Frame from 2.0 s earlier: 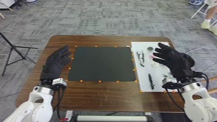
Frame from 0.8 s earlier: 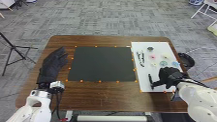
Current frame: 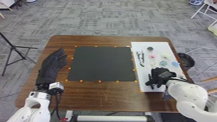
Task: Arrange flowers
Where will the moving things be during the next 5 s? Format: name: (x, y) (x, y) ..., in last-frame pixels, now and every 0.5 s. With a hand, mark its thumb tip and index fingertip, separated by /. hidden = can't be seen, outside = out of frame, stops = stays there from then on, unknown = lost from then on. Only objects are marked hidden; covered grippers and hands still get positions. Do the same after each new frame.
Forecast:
green leafy sprig: (151, 82) (151, 82) (151, 82) (142, 82) (139, 83) (139, 83) (138, 82) (137, 81) (137, 79) (136, 78) (135, 79)
left robot hand: (66, 62)/(63, 48) (67, 62)/(63, 49) (67, 62)/(64, 48) (69, 58)/(66, 44) (70, 57)/(67, 43) (70, 59)/(67, 46) (71, 61)/(68, 47) stops
right robot hand: (146, 84)/(152, 72) (151, 83)/(150, 74) (152, 84)/(149, 75) (140, 70)/(143, 60) (134, 73)/(141, 60) (130, 85)/(137, 71) (127, 85)/(133, 73) (130, 81)/(133, 71) (133, 77)/(134, 67) (135, 76)/(134, 66) (136, 81)/(133, 71)

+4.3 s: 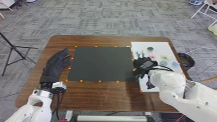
green leafy sprig: (137, 78) (135, 79) (134, 79) (133, 80) (133, 80) (132, 79) (132, 79) (133, 80) (124, 76) (112, 76) (112, 76)
left robot hand: (71, 62)/(68, 48) (71, 62)/(68, 49) (71, 62)/(68, 49) (71, 62)/(68, 49) (71, 62)/(68, 49) (71, 62)/(68, 49) (71, 62)/(68, 49) (71, 62)/(68, 49) (71, 62)/(68, 48) (75, 54)/(73, 41) (70, 60)/(68, 46)
right robot hand: (134, 75)/(134, 64) (136, 79)/(134, 69) (137, 83)/(133, 75) (139, 88)/(132, 80) (135, 83)/(131, 74) (134, 82)/(131, 76) (134, 83)/(131, 78) (133, 83)/(131, 79) (128, 75)/(125, 69) (111, 65)/(108, 60) (111, 68)/(111, 60)

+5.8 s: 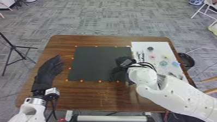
green leafy sprig: (112, 76) (112, 76) (110, 78) (107, 79) (98, 81) (91, 80) stops
left robot hand: (63, 68)/(59, 55) (60, 69)/(57, 54) (60, 68)/(56, 54) (61, 68)/(57, 54) (64, 67)/(60, 53) (66, 66)/(62, 52) (67, 63)/(63, 49) (67, 57)/(63, 43) (69, 56)/(64, 42) (71, 57)/(66, 43) (72, 58)/(66, 44)
right robot hand: (110, 73)/(116, 62) (101, 80)/(106, 67) (102, 81)/(106, 69) (102, 80)/(103, 68) (94, 82)/(92, 69) (86, 77)/(85, 66) (82, 70)/(81, 60) (80, 60)/(82, 50) (90, 71)/(90, 64) (101, 87)/(99, 84) (93, 83)/(91, 80)

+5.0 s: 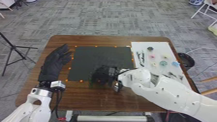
green leafy sprig: (91, 80) (85, 80) (85, 80) (85, 80) (85, 80) (85, 80) (85, 80) (85, 80) (83, 79) (77, 76) (77, 75)
right robot hand: (93, 83)/(91, 80) (86, 80)/(85, 77) (95, 78)/(90, 75) (106, 87)/(103, 85) (102, 94)/(99, 91) (96, 91)/(93, 89) (90, 89)/(88, 86) (87, 87)/(84, 84) (91, 86)/(88, 82) (86, 79)/(83, 76) (85, 79)/(79, 76)

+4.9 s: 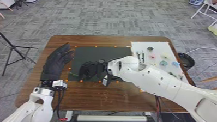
green leafy sprig: (77, 75) (77, 75) (77, 75) (76, 75) (76, 75) (77, 73) (78, 72) (80, 72) stops
left robot hand: (73, 57)/(69, 43) (74, 57)/(69, 43) (72, 55)/(66, 41) (73, 54)/(68, 39) (73, 53)/(68, 39) (72, 52)/(67, 38) (72, 53)/(66, 39) (71, 53)/(66, 39) stops
right robot hand: (84, 79)/(79, 77) (88, 77)/(77, 75) (79, 78)/(68, 77) (75, 79)/(68, 76) (74, 79)/(69, 75) (74, 77)/(71, 73) (77, 74)/(74, 70) (80, 73)/(76, 69) (81, 71)/(78, 68) (83, 70)/(80, 67) (86, 74)/(80, 70)

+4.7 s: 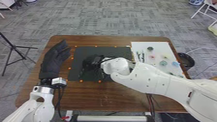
green leafy sprig: (82, 72) (82, 72) (82, 72) (82, 72) (84, 72) (86, 72) stops
left robot hand: (71, 54)/(65, 40) (71, 54)/(65, 40) (71, 54)/(65, 40) (72, 54)/(66, 40) (72, 55)/(67, 41) (72, 55)/(66, 41) (71, 56)/(66, 42) (71, 57)/(65, 42) (71, 59)/(65, 45) (71, 63)/(65, 49) (73, 64)/(68, 50)
right robot hand: (86, 72)/(82, 68) (85, 75)/(79, 72) (85, 79)/(76, 76) (84, 80)/(75, 77) (84, 81)/(75, 78) (85, 82)/(76, 79) (88, 82)/(79, 80) (90, 84)/(80, 82) (112, 75)/(107, 71) (146, 57)/(151, 51) (174, 65)/(179, 55)

